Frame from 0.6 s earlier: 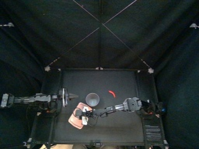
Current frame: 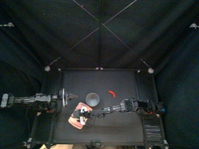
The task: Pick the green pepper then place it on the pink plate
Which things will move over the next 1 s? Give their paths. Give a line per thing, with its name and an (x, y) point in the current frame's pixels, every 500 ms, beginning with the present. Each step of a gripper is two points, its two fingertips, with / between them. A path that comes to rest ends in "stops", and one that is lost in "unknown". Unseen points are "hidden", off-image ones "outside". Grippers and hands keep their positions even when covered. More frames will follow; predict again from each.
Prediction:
right gripper: (79, 113)/(77, 120) (82, 112)/(82, 122) (92, 112)/(93, 121)

